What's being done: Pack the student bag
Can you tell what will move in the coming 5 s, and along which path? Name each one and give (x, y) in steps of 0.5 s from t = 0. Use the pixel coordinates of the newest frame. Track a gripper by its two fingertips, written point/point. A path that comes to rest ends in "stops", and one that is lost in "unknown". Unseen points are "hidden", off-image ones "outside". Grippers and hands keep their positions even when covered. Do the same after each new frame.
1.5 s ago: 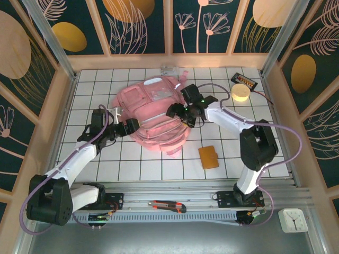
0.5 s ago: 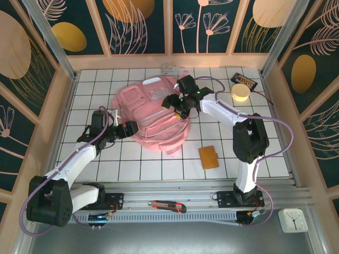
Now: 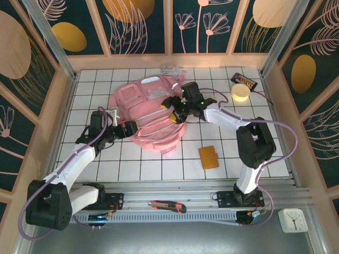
robot's left gripper: (124, 129)/(136, 126) (124, 129)/(136, 126) (124, 131)/(136, 128) (125, 131)/(136, 128) (130, 130)/(137, 128) (135, 127)/(141, 126) (139, 128)/(143, 127) (140, 128)/(141, 128) (136, 127)/(136, 127) (131, 123)/(131, 123) (108, 115)/(127, 116)
robot's right gripper: (162, 107)/(169, 117) (160, 99)/(165, 110) (149, 107)/(154, 116) (148, 109)/(148, 110) (147, 108)/(147, 109) (147, 108)/(147, 109) (147, 109)/(148, 110) (150, 111)/(150, 112) (155, 111)/(156, 112) (155, 111)/(156, 112) (157, 107)/(158, 108)

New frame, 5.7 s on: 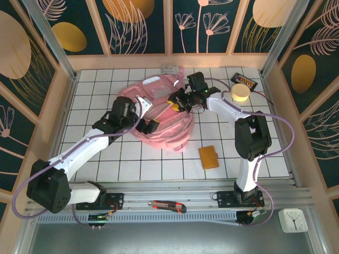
pink backpack: (157, 112) (157, 112) (157, 112) (157, 112) (159, 113) (157, 113) (150, 111) (149, 111) (149, 111) (151, 112) (155, 113)
orange wallet: (209, 157) (209, 157) (209, 157) (209, 157) (209, 157) (209, 157) (209, 157) (208, 157) (207, 157) (197, 138) (181, 115)
robot's left gripper: (143, 109)/(157, 121) (152, 101)/(166, 114) (159, 102)/(163, 104) (161, 103)/(162, 104) (165, 103)/(166, 103) (154, 99)/(155, 99) (148, 99)/(149, 100) (148, 101)/(149, 101) (149, 101)/(150, 102) (153, 100)/(154, 101) (158, 98)/(159, 99)
robot's right gripper: (168, 102)/(172, 107) (166, 98)/(170, 102) (166, 98)/(169, 102) (167, 98)/(173, 105) (188, 105)/(202, 114) (201, 145)/(218, 149) (200, 158)/(219, 158) (198, 159)/(216, 157) (198, 157)/(214, 156) (189, 132)/(203, 139) (173, 102)/(182, 114)

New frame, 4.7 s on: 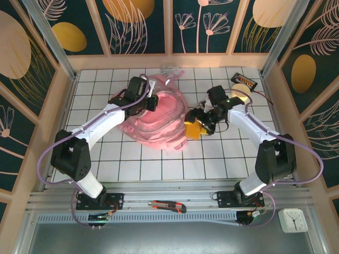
orange wallet: (193, 129) (175, 108) (167, 107) (165, 108) (165, 108) (161, 106) (160, 105) (158, 104) (156, 104) stops
robot's right gripper: (186, 124)/(198, 131) (170, 100)/(178, 111) (162, 98)/(172, 112) (167, 105)/(177, 117) (167, 110)/(169, 113) (160, 108)/(161, 110) (160, 108)/(161, 110) (166, 111)/(166, 111) (157, 109)/(157, 109) (166, 107)/(170, 109) (199, 105)/(206, 112)

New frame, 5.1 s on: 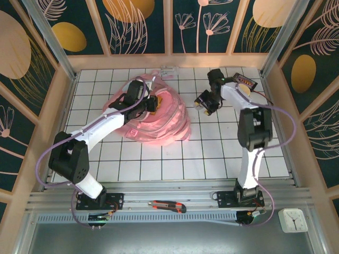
small grey-white stapler: (205, 103) (205, 103) (205, 104) (205, 106) (207, 130) (208, 131) (208, 131) (207, 131) (205, 130) (193, 116) (164, 108)
robot's right gripper: (198, 105)/(205, 112) (200, 100)/(208, 109) (203, 100)/(211, 109) (204, 103)/(212, 112) (206, 129)/(217, 136) (205, 126)/(216, 133) (204, 125)/(215, 132) (202, 131)/(211, 136) (203, 132)/(210, 135) (190, 114)/(197, 117) (160, 106)/(164, 109)

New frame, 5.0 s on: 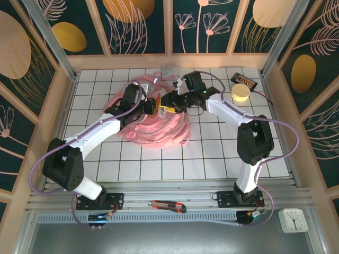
robot's left gripper: (153, 102)/(154, 102) (151, 100)/(152, 100) (152, 101)/(153, 101) (152, 101)/(153, 101) (152, 101)/(153, 101) (151, 100)/(152, 100) (145, 98)/(162, 97) (124, 107)/(140, 103) (115, 125)/(125, 114) (121, 130)/(126, 120) (125, 126)/(127, 121)
robot's right gripper: (160, 106)/(165, 109) (156, 106)/(161, 110) (155, 108)/(162, 114) (158, 107)/(161, 109) (152, 106)/(155, 109) (156, 105)/(163, 110) (174, 104)/(184, 110) (162, 103)/(176, 107) (167, 109)/(176, 111) (167, 108)/(177, 110) (169, 106)/(179, 108)

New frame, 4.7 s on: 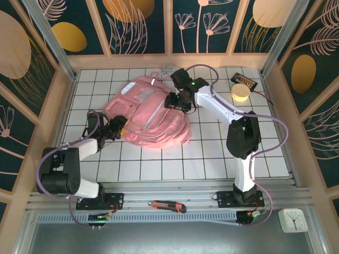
pink backpack: (148, 113) (154, 112) (159, 111) (164, 111) stops
robot's left gripper: (124, 128)/(127, 120) (128, 124)/(129, 122) (149, 128)/(151, 123) (150, 130)/(153, 123) (141, 135)/(145, 128) (140, 135)/(143, 128) stops
robot's right gripper: (168, 107)/(178, 109) (171, 108)/(181, 110) (166, 131)/(177, 132) (161, 129)/(173, 130) (161, 131)/(171, 133) (162, 131)/(169, 132) (163, 129)/(169, 131) (159, 127)/(168, 129) (164, 128)/(170, 129) (168, 130)/(169, 130) (168, 131)/(168, 131)

